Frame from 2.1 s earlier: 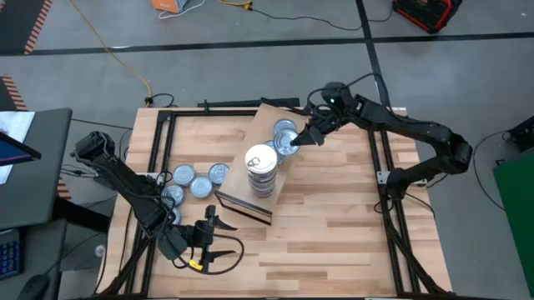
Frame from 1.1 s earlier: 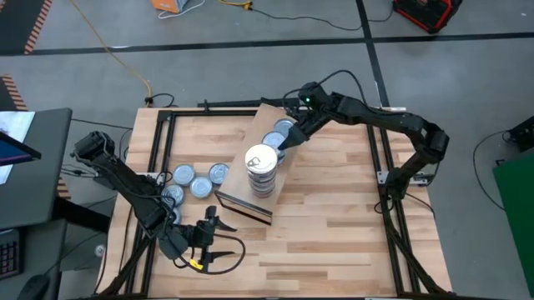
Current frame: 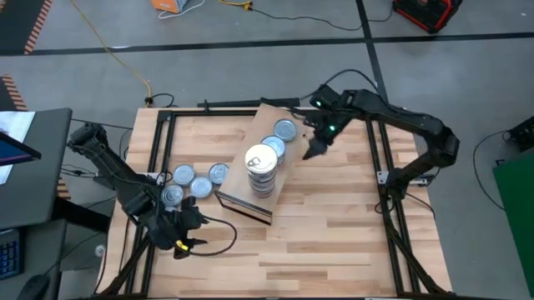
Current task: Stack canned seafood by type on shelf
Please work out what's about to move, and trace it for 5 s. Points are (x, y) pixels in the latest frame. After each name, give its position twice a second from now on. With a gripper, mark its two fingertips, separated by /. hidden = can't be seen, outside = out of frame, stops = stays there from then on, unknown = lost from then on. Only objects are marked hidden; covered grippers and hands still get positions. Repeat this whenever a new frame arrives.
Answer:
green-label seafood can: (201, 187) (201, 187) (201, 187) (201, 187) (201, 187) (199, 189) (199, 189) (198, 190) (216, 216) (229, 233) (239, 243)
robot's left gripper: (209, 224)/(207, 242) (196, 209)/(199, 225) (197, 201)/(199, 214) (197, 194)/(197, 201) (198, 197)/(198, 199) (196, 205)/(196, 206) (198, 196)/(198, 198) (191, 187)/(192, 190) (207, 217)/(206, 219) (234, 239)/(233, 242) (226, 251)/(225, 254)
robot's right gripper: (302, 160)/(306, 154) (295, 187)/(297, 170) (301, 195)/(302, 179) (304, 199)/(305, 181) (303, 200)/(304, 182) (304, 200)/(304, 183) (304, 201)/(304, 184) (307, 208)/(306, 190) (307, 207)/(306, 190) (309, 214)/(307, 196) (289, 248)/(290, 232)

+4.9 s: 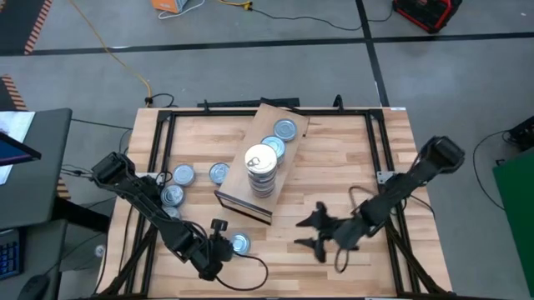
green-label seafood can: (239, 243) (239, 244) (239, 244) (241, 245) (250, 247) (256, 250) (253, 253) (255, 242) hidden (273, 235) (273, 235)
robot's left gripper: (229, 249)/(228, 252) (222, 248)/(222, 252) (223, 243)/(222, 247) (223, 242)/(223, 249) (243, 247)/(242, 254) (246, 244)/(245, 253) (246, 245)/(245, 256) (251, 239)/(251, 249) (251, 242)/(251, 252) (251, 248)/(250, 258) (263, 233)/(262, 244)
robot's right gripper: (295, 241)/(297, 226) (268, 262)/(269, 245) (253, 253)/(255, 237) (259, 258)/(261, 242) (266, 258)/(269, 242) (264, 259)/(267, 243) (257, 258)/(259, 241) (250, 248)/(253, 231) (257, 240)/(261, 224) (282, 246)/(288, 230) (286, 238)/(293, 224)

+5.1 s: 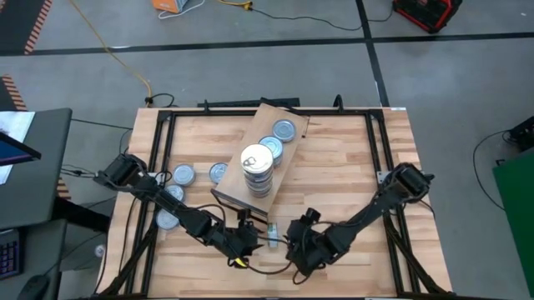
green-label seafood can: (273, 235) (272, 235) (271, 236) (271, 236) (271, 236) (271, 236) (272, 236) (277, 236) (285, 244) (303, 246) (313, 199)
robot's left gripper: (264, 234)/(264, 244) (264, 242)/(263, 253) (261, 248)/(259, 258) (254, 243)/(254, 254) (250, 242)/(250, 253) (248, 241)/(248, 252) (247, 241)/(248, 251) (246, 244)/(246, 254) (246, 251)/(245, 263) (247, 250)/(246, 262) (242, 287)/(235, 298)
robot's right gripper: (284, 234)/(291, 220) (273, 223)/(279, 209) (283, 230)/(289, 215) (270, 249)/(276, 233) (270, 245)/(278, 230) (270, 244)/(278, 229) (267, 242)/(275, 228) (274, 237)/(279, 225) (287, 248)/(286, 241) (302, 253)/(302, 245) (310, 201)/(313, 193)

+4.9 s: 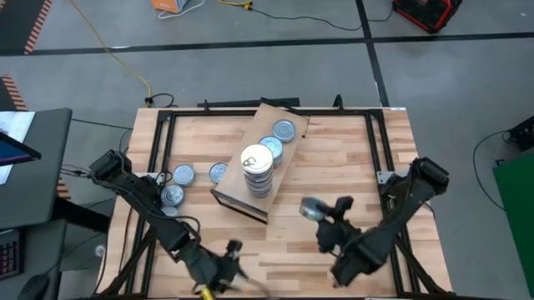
green-label seafood can: (314, 209) (309, 159) (295, 140) (285, 125) stops
robot's left gripper: (248, 276)/(243, 288) (231, 288)/(223, 298) (218, 252)/(212, 263) (213, 213)/(211, 224) (211, 208)/(210, 219) (211, 211)/(209, 222) (212, 210)/(210, 220) (205, 202)/(205, 211) (201, 202)/(202, 210) (182, 228)/(182, 236) (169, 215)/(171, 221)
robot's right gripper: (313, 211)/(316, 203) (309, 162)/(312, 155) (299, 135)/(301, 127) (288, 124)/(290, 115) (286, 128)/(288, 117) (291, 133)/(293, 121) (297, 138)/(299, 122) (305, 162)/(312, 145) (296, 188)/(304, 171) (305, 200)/(314, 181) (307, 205)/(315, 185)

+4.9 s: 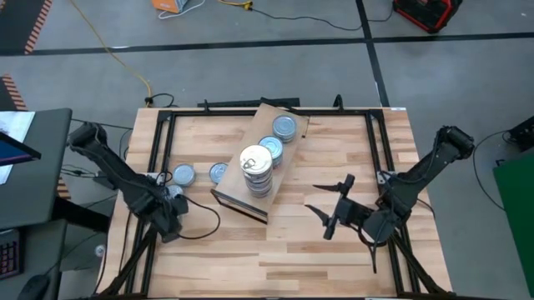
blue-label seafood can: (173, 216) (201, 227) (221, 235) (239, 241) (255, 247) (260, 248) stops
robot's left gripper: (173, 215)/(174, 221) (188, 221)/(189, 227) (223, 233)/(222, 240) (204, 225)/(205, 231) (247, 236)/(247, 242) (251, 242)/(249, 249) (250, 249)/(248, 256) (251, 247)/(250, 255) (255, 261)/(253, 270) (256, 251)/(254, 260) (257, 256)/(254, 264)
robot's right gripper: (306, 203)/(314, 184) (308, 209)/(316, 189) (308, 209)/(316, 189) (308, 209)/(316, 189) (310, 212)/(317, 192) (293, 235)/(298, 218) (275, 249)/(279, 232) (274, 250)/(278, 233) (274, 250)/(279, 233) (274, 249)/(278, 233) (279, 243)/(284, 228)

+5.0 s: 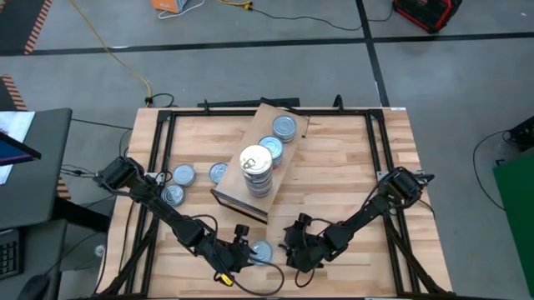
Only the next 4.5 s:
blue-label seafood can: (261, 253) (260, 252) (263, 251) (271, 252) (273, 252) (274, 252) (274, 253) (276, 250) (286, 233) (295, 217)
robot's left gripper: (257, 256)/(254, 264) (255, 255)/(252, 263) (254, 253)/(252, 262) (254, 254)/(252, 263) (255, 253)/(253, 262) (256, 251)/(255, 260) (255, 247)/(254, 259) (253, 248)/(252, 260) (254, 255)/(250, 268) (248, 270)/(241, 282)
robot's right gripper: (279, 243)/(284, 228) (269, 251)/(272, 234) (270, 249)/(274, 232) (276, 242)/(281, 227) (280, 238)/(286, 222) (281, 257)/(284, 238) (273, 262)/(277, 244) (275, 258)/(280, 241) (279, 251)/(281, 242) (299, 217)/(303, 207)

